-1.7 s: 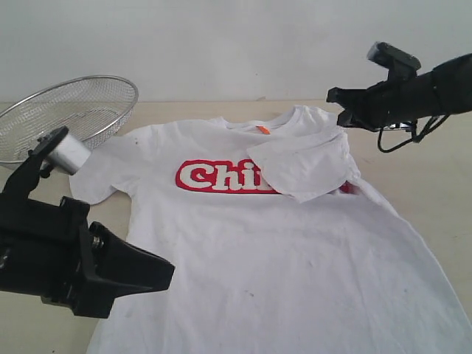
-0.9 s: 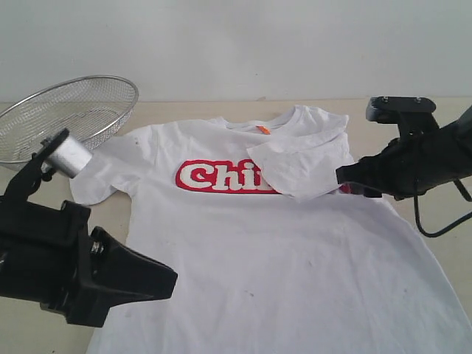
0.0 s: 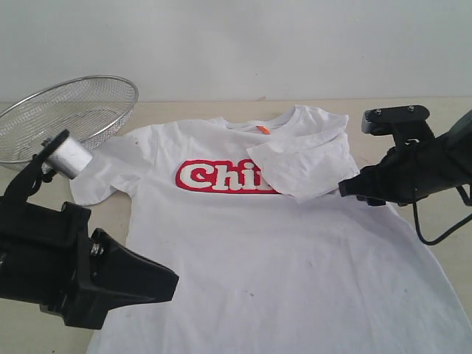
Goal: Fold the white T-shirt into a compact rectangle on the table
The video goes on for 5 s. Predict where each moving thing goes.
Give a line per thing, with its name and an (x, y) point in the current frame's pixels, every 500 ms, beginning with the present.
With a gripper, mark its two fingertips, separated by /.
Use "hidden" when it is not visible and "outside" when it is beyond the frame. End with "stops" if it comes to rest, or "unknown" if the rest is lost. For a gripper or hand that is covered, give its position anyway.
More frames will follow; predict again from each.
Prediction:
robot's left gripper: (175, 285)/(176, 287) (175, 286)/(177, 288) (175, 286)/(177, 288) (175, 287)/(177, 289) (175, 288)/(177, 290) (178, 299)/(179, 301) (162, 272)/(164, 273) (106, 195)/(109, 194) (77, 217)/(92, 209) (95, 223)/(121, 202) (77, 214)/(100, 189)
robot's right gripper: (356, 193)/(381, 189) (350, 190)/(376, 184) (380, 181)/(407, 178) (393, 189)/(421, 188) (409, 198)/(437, 200) (398, 178)/(425, 182) (371, 164)/(373, 165) (287, 245)/(287, 245) (287, 240)/(288, 240) stops

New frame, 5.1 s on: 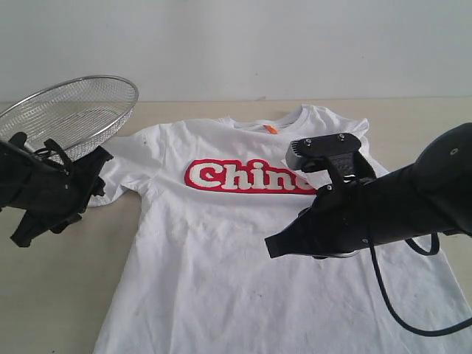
robot's left gripper: (77, 217)/(99, 192) (88, 204)/(110, 181) (91, 201)/(103, 189) (103, 193)/(106, 191) (124, 156)/(127, 154) (161, 148)/(164, 146) (187, 160)/(189, 159) (183, 167)/(211, 161) (189, 154)/(218, 148) (188, 188)/(212, 184) (186, 185)/(211, 183)

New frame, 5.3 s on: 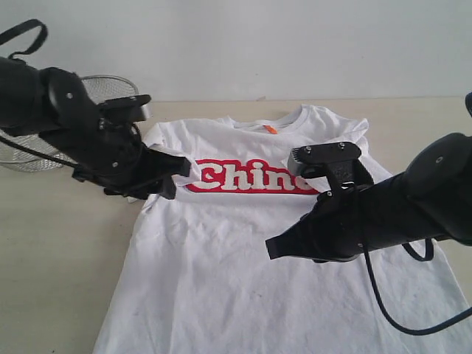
robot's left gripper: (147, 195)/(174, 194) (91, 177)/(116, 172) (112, 171)/(137, 165) (126, 167)/(150, 161) (126, 166)/(148, 162) (135, 154)/(138, 153) (152, 116)/(155, 115) (198, 124)/(201, 123) (188, 136)/(219, 127) (195, 110)/(210, 108) (130, 143)/(145, 143)
robot's right gripper: (292, 245)/(292, 245) (287, 241)/(287, 241) (289, 236)/(289, 236) (289, 237)/(289, 237) (289, 237)/(289, 237) (289, 237)/(289, 237) (290, 234)/(290, 234) (291, 233)/(291, 233) (289, 237)/(289, 237) (259, 198)/(276, 193) (189, 168)/(208, 159)

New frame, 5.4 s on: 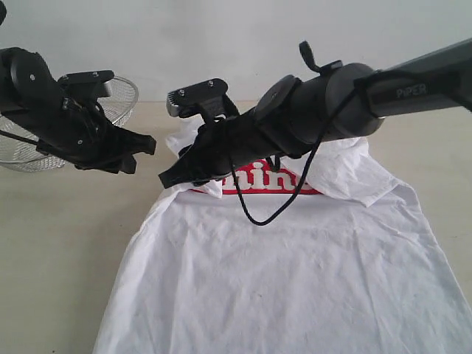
robot's left gripper: (118, 168)/(134, 168) (118, 170)/(133, 170) (118, 170)/(133, 170) (118, 170)/(133, 170) (118, 170)/(133, 170) (118, 170)/(133, 170) (118, 170)/(133, 170) (118, 170)/(133, 170) (118, 170)/(133, 170) (117, 170)/(133, 171) (193, 185)/(196, 186)
robot's right gripper: (174, 174)/(192, 165) (188, 181)/(206, 172) (205, 166)/(205, 166) (209, 154)/(209, 154) (227, 146)/(230, 145) (178, 164)/(202, 152) (195, 163)/(208, 157) (209, 152)/(209, 152) (241, 147)/(241, 147) (233, 152)/(258, 153) (261, 118)/(268, 119)

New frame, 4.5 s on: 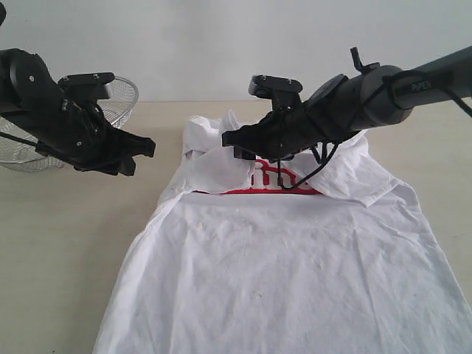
robot's left gripper: (117, 170)/(133, 171) (193, 185)/(196, 186) (187, 187)/(190, 188) (189, 190)/(192, 191) (179, 195)/(182, 196) (161, 187)/(163, 188) (142, 185)/(145, 185) (136, 157)/(139, 158) (125, 189)/(128, 189) (156, 229)/(159, 229) (155, 249)/(158, 249)
robot's right gripper: (233, 152)/(258, 153) (261, 118)/(268, 119) (253, 128)/(260, 129) (247, 132)/(254, 132) (246, 133)/(253, 134) (247, 136)/(254, 136) (247, 137)/(253, 137) (296, 112)/(296, 112) (323, 148)/(323, 148) (229, 113)/(229, 113) (191, 147)/(191, 147)

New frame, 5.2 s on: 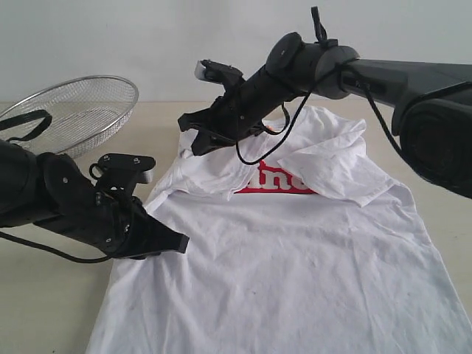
robot's left gripper: (155, 249)/(158, 250) (147, 249)/(150, 250) (147, 235)/(150, 235) (147, 234)/(150, 235) (143, 231)/(146, 232) (110, 201)/(113, 201) (74, 327)/(79, 328) outside outside outside outside
robot's right gripper: (193, 151)/(193, 151) (197, 173)/(197, 173) (177, 194)/(177, 194) (162, 195)/(162, 195) (223, 104)/(223, 104) (328, 155)/(328, 155) (440, 263)/(446, 264) outside outside outside outside

